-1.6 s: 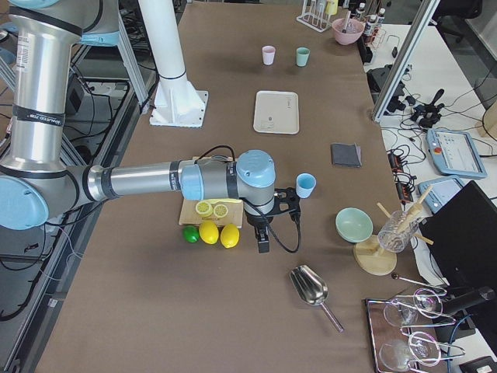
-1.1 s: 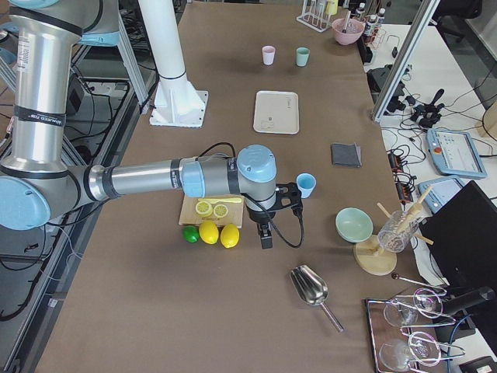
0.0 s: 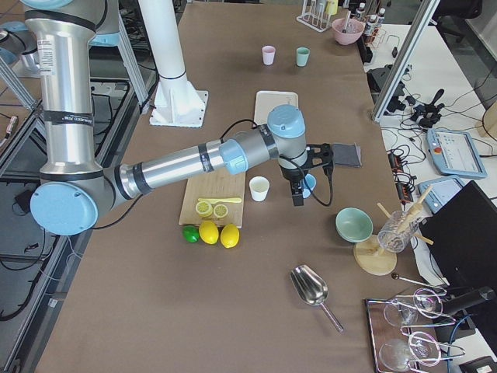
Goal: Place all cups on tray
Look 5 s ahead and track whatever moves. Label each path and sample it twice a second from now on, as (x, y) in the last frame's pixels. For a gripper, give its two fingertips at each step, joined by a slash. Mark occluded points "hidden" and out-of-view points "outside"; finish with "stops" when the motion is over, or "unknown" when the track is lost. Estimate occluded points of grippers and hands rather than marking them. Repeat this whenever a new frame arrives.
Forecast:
green cup: (302, 57) (302, 57) (302, 57) (302, 57) (302, 57) (302, 57) (300, 62) (296, 75) (291, 88) stops
robot's left gripper: outside (307, 23)/(305, 28) (306, 40)/(304, 45) (303, 49)/(301, 53) (301, 54)/(300, 57) (301, 56)/(301, 56) (299, 61)/(299, 62) (292, 81)/(292, 81) (290, 86)/(290, 87) (295, 70)/(294, 77) (294, 37)/(290, 45)
robot's right gripper: (298, 179)/(300, 203) (308, 165)/(311, 186) (309, 162)/(311, 183) (309, 163)/(311, 184) (309, 164)/(311, 184) (308, 164)/(311, 185) (308, 165)/(310, 186) (307, 165)/(310, 186) stops

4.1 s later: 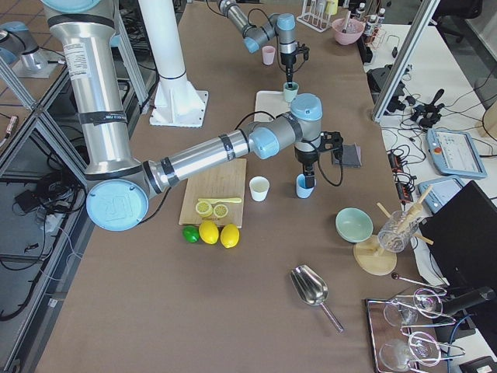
pink cup: (269, 55) (269, 55) (269, 55) (269, 55) (269, 56) (269, 56) (267, 64) (263, 76) (262, 86) (263, 88) (265, 90)
robot's left gripper: (290, 85)/(290, 87) (297, 61)/(295, 69) (290, 33)/(286, 41) (280, 34)/(276, 41) (274, 45)/(270, 52) (271, 54)/(270, 57) (273, 55)/(272, 56) (267, 72)/(267, 72) (262, 87)/(262, 88) (267, 88)/(267, 88) (273, 79)/(272, 85)
robot's right gripper: (307, 165)/(309, 186) (306, 167)/(309, 188) (305, 169)/(307, 190) (305, 175)/(308, 195) (306, 177)/(309, 198) (306, 177)/(309, 198) (306, 178)/(308, 199) (305, 181)/(308, 202) stops

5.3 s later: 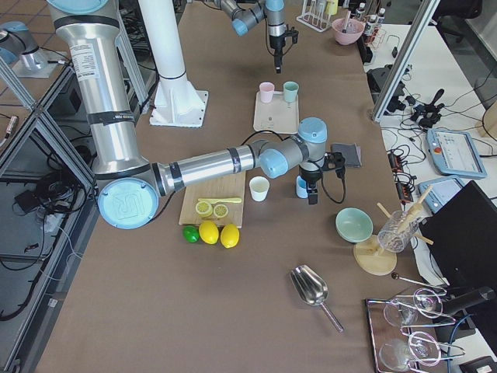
blue cup: (305, 186) (305, 184) (304, 183) (304, 182) (302, 159) (300, 136) (295, 128) (290, 120) stops
robot's left gripper: (280, 65)/(279, 73) (286, 48)/(283, 56) stops
robot's right gripper: (309, 182)/(311, 202) (306, 182)/(309, 201) (304, 187)/(305, 204) (304, 186)/(304, 192) (304, 168)/(304, 169) (299, 136)/(299, 137) (290, 120)/(289, 121) (293, 111)/(291, 123) (291, 123)/(289, 139) (276, 150)/(277, 168) (264, 180)/(266, 199)

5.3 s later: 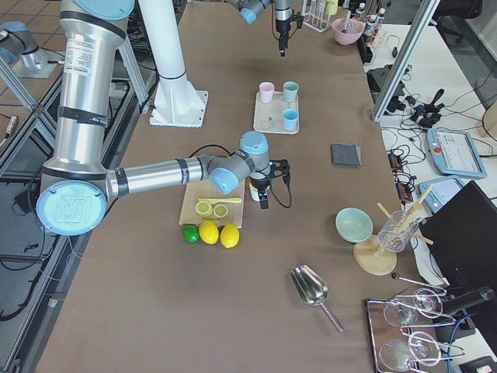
cream cup: (259, 188) (261, 187) (263, 187) (271, 163) (277, 135) (273, 117) stops
robot's left gripper: (286, 49)/(283, 56) (285, 49)/(283, 56) (286, 49)/(283, 56) (286, 49)/(283, 57) (286, 50)/(283, 58) (286, 50)/(283, 58) (286, 50)/(283, 58) (288, 48)/(285, 56) (294, 27)/(291, 35) outside/(290, 6) outside
robot's right gripper: (263, 187)/(266, 207) (266, 190)/(267, 207) (264, 193)/(264, 199) (271, 174)/(272, 175) (279, 137)/(279, 138) (273, 121)/(273, 121) (271, 114)/(270, 117) (281, 104)/(279, 117) (299, 127)/(299, 143) (297, 174)/(302, 196) (281, 216)/(288, 240)

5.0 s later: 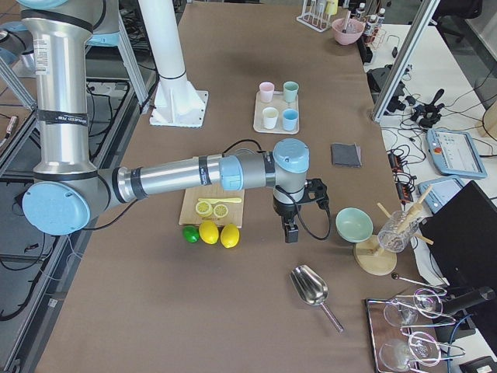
robot's right gripper: (282, 214)/(289, 239) (277, 222)/(283, 247) (276, 222)/(282, 247) (274, 223)/(280, 248) stops

